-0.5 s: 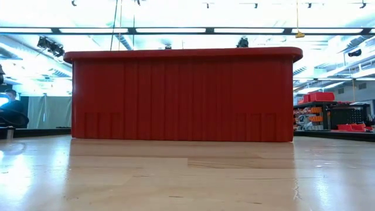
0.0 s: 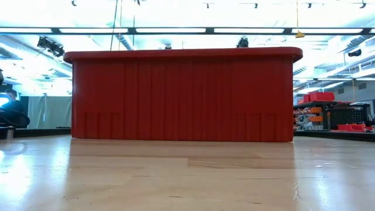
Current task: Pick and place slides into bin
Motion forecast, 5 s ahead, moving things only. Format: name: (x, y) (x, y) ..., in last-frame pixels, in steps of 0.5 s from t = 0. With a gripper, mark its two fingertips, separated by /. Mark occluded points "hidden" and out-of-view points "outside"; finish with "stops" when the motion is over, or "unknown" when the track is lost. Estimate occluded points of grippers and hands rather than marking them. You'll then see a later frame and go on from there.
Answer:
left gripper: outside outside outside (101, 18)/(105, 26) outside (61, 3)/(64, 11) (66, 9)/(78, 21) (69, 36)/(79, 48) (67, 21)/(76, 33) (63, 13)/(74, 26) (63, 13)/(74, 26)

